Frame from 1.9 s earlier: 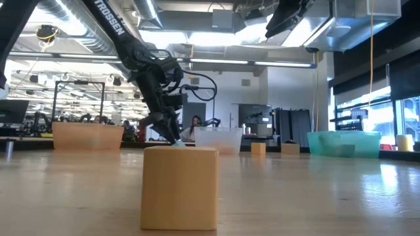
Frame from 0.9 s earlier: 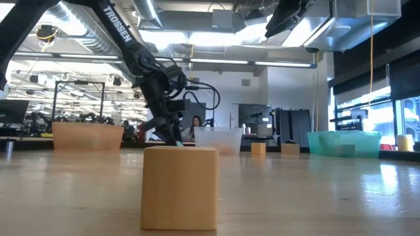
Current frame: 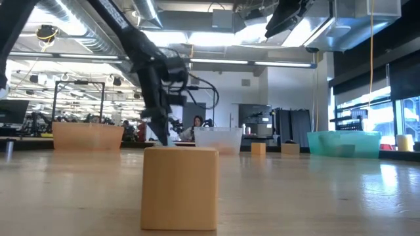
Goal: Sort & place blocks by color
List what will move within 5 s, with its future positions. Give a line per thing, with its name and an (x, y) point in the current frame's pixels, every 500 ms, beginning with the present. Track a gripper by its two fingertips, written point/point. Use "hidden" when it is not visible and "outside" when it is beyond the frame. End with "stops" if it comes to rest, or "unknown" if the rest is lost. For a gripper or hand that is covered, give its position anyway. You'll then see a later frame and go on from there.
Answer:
light blue block: (168, 144) (129, 100) (93, 114) (93, 141) stops
robot's left gripper: (168, 143)/(167, 145) (131, 102)/(134, 104) (94, 112)/(100, 114) (89, 116)/(98, 120) (121, 114)/(128, 113) (137, 106)/(143, 104) (140, 105)/(146, 103) stops
robot's right gripper: (266, 31)/(265, 38) (266, 30)/(265, 37) (266, 31)/(265, 38) (266, 31)/(265, 38) (261, 39)/(265, 46) (253, 93)/(261, 97) (263, 127)/(270, 129) (257, 142)/(263, 143) (254, 143)/(260, 144) (254, 143)/(260, 145) (253, 140)/(257, 142)

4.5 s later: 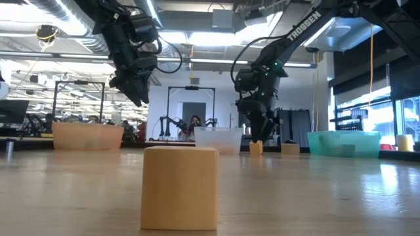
orange block: (256, 147) (256, 149) (256, 149) (255, 148) (247, 132) (235, 124) (230, 142) stops
robot's left gripper: (141, 105)/(147, 102) (141, 105)/(147, 102) (141, 105)/(147, 102) (141, 105)/(147, 102) (141, 105)/(147, 102) (141, 105)/(147, 102) (141, 105)/(147, 102) (143, 104)/(148, 101) (141, 95)/(140, 90) (138, 73)/(135, 67) (131, 75)/(126, 70)
robot's right gripper: (254, 143)/(260, 145) (253, 140)/(257, 142) (254, 140)/(256, 142) (255, 155)/(257, 155) (252, 141)/(253, 142) (229, 123)/(231, 124) (229, 131)/(231, 132) (230, 87)/(228, 102) (232, 45)/(224, 67) outside/(233, 38) outside

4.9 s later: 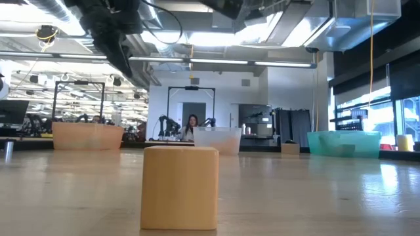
orange block: (180, 188) (180, 188) (179, 188) (179, 188) (178, 188) (174, 179) (181, 150) (194, 137) (207, 129) (221, 120) (222, 134)
robot's left gripper: (132, 75)/(128, 69) (124, 69)/(114, 62) (107, 49)/(90, 35) (107, 49)/(90, 35) (106, 49)/(90, 35) (106, 49)/(89, 35) (106, 49)/(89, 35) (108, 52)/(91, 40) (125, 54)/(113, 44) (132, 57)/(124, 48) (134, 58)/(128, 49)
robot's right gripper: outside/(204, 2) outside/(188, 52) (176, 100)/(184, 132) (177, 160)/(184, 169) (168, 200)/(183, 195) (165, 203)/(178, 196) (158, 175)/(169, 176) (195, 107)/(199, 110) (215, 114)/(219, 114) (222, 122)/(225, 122) (217, 121)/(221, 121)

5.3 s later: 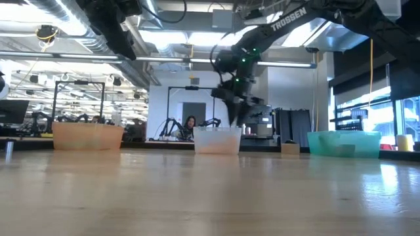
tan wooden block: (290, 149) (290, 149) (290, 149) (290, 149) (290, 149) (287, 144) (283, 138) (296, 108) (323, 98) (339, 123) (343, 144)
robot's left gripper: (134, 58)/(129, 49) (145, 51)/(138, 44) (152, 51)/(148, 46) (152, 51)/(147, 45) (152, 51)/(147, 45) (152, 52)/(148, 46) stops
robot's right gripper: (228, 124)/(234, 124) (264, 129)/(272, 128) (269, 129)/(275, 128) (267, 129)/(277, 128) (279, 138)/(292, 135) (282, 154)/(294, 152) (280, 143)/(286, 142) (289, 111)/(295, 110) (323, 102)/(329, 101) (335, 126)/(343, 125) (335, 128)/(345, 126)

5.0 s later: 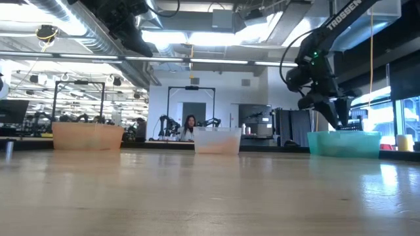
robot's left gripper: (152, 54)/(149, 49) (150, 59)/(149, 56) (149, 59)/(148, 57) (135, 43)/(135, 38) (89, 14)/(89, 7) outside (53, 7)/outside (104, 26)/(104, 17) (116, 46)/(116, 39) (119, 61)/(118, 55) (119, 63)/(118, 56)
robot's right gripper: (335, 128)/(345, 126) (333, 119)/(337, 119) (329, 119)/(333, 119) (294, 61)/(296, 63) outside/(302, 2) outside outside outside outside outside/(360, 5) (349, 26)/(343, 30)

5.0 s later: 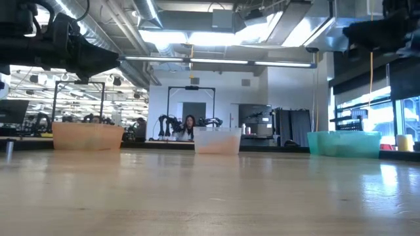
robot's right gripper: (349, 26)/(343, 30) (334, 53)/(329, 55) stops

